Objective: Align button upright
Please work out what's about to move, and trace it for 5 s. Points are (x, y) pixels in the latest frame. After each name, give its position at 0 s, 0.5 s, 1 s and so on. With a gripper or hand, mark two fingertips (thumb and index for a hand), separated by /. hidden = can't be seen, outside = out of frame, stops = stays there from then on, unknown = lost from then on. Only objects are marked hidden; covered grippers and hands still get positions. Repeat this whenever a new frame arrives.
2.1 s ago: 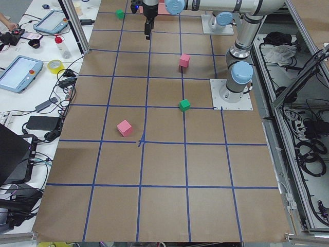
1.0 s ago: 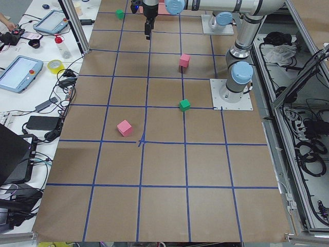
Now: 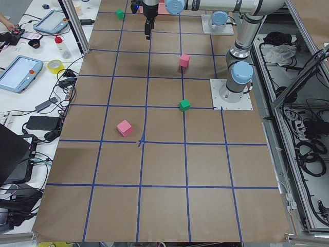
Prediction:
robot's right gripper: outside outside outside (156, 1)/outside (157, 5)/outside (157, 6)/(158, 0) (158, 7)/(159, 3) (158, 6)/(159, 3) outside outside (145, 0)/outside

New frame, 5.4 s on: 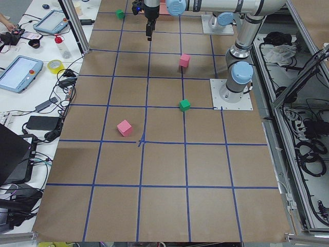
yellow-capped push button: hidden hidden (136, 44) (136, 48) (137, 52) stops
robot's left gripper: (150, 41)/(153, 31) (150, 41)/(153, 31) (150, 41)/(153, 31) (150, 41)/(153, 31) (150, 41)/(153, 31) (148, 40)/(151, 30) (148, 41)/(150, 31) (146, 43)/(148, 33) (143, 44)/(146, 35) (148, 51)/(151, 42) (150, 56)/(152, 47)
robot's right gripper: (140, 17)/(141, 13) (136, 36)/(137, 33) (134, 48)/(135, 45) (134, 54)/(135, 50) (135, 54)/(136, 50) (138, 46)/(138, 39) (141, 27)/(141, 20) (147, 7)/(147, 0) (149, 1)/outside outside outside

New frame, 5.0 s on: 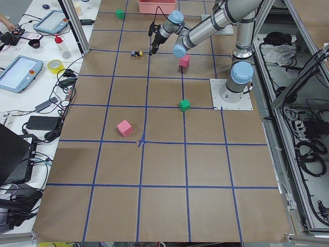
yellow-capped push button: (137, 54) (137, 54) (137, 54) (137, 54) (137, 54) (137, 53) (137, 53) (136, 51) (135, 46) (135, 41) (141, 41)
robot's left gripper: (150, 55)/(152, 47) (147, 58)/(149, 50) (145, 58)/(146, 50) (143, 57)/(145, 49) (142, 57)/(144, 49) (141, 58)/(143, 50) (142, 57)/(143, 51) (141, 55)/(142, 51) (140, 50)/(141, 46) (139, 41)/(140, 37) (148, 41)/(149, 37)

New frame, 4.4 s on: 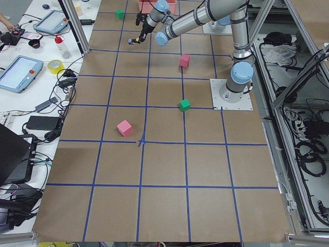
yellow-capped push button: (134, 41) (140, 41) (146, 42) (147, 43) (145, 45) (146, 47) stops
human hand: (16, 26)/(15, 29) (16, 26)/(15, 29) (16, 26)/(15, 29) (16, 26)/(15, 29) (16, 26)/(15, 29) (16, 26)/(15, 29) (16, 26)/(15, 29) (16, 22)/(16, 24) (16, 11)/(19, 11) (24, 6)/(28, 4) (41, 7)/(45, 5)
robot's left gripper: (139, 42)/(140, 39) (146, 40)/(147, 36) (152, 41)/(152, 36) (148, 40)/(147, 36) (148, 43)/(147, 39) (149, 45)/(148, 41) (150, 46)/(148, 42) (150, 47)/(149, 43) (149, 47)/(147, 38) (151, 42)/(149, 32) (156, 34)/(157, 24)

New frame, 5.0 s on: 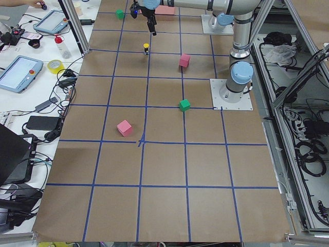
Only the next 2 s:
robot's left gripper: (156, 35)/(156, 25) (154, 31)/(155, 22) (142, 36)/(145, 27) (145, 38)/(147, 29) (147, 38)/(149, 29)

